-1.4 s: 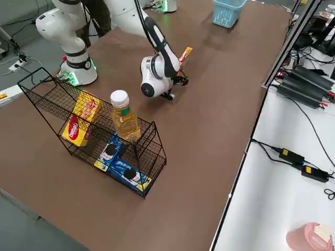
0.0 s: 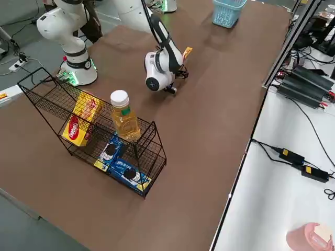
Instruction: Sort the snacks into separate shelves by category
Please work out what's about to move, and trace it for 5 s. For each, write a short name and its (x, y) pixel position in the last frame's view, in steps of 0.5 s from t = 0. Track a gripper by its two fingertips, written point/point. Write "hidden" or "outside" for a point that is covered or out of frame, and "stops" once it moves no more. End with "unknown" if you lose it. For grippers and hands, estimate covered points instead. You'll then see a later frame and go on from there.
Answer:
yellow Nabati wafer pack: (182, 60) (182, 59) (182, 59) (182, 59) hidden hidden hidden (167, 71) (163, 75) (160, 84) (158, 95)
robot's right gripper: (173, 67)/(185, 71) (172, 66)/(184, 70) (174, 68)/(182, 71) (176, 69)/(181, 70) (181, 65)/(186, 66) (179, 62)/(185, 60) (177, 64)/(182, 61) (173, 67)/(178, 64) (173, 66)/(177, 64) (175, 64)/(176, 63) (172, 74)/(171, 73)

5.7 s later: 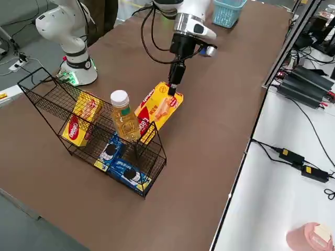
yellow Nabati wafer pack: (156, 111) (148, 119) (143, 125) (139, 132) (138, 143) stops
robot's right gripper: (171, 93)/(170, 92) (164, 102)/(163, 100) (155, 113)/(155, 110) (155, 114)/(155, 111) (154, 115)/(154, 111) (155, 115)/(156, 109) (155, 110)/(165, 99) (166, 91)/(178, 83) (179, 68)/(190, 61) (168, 51)/(181, 41) (162, 52)/(175, 41)

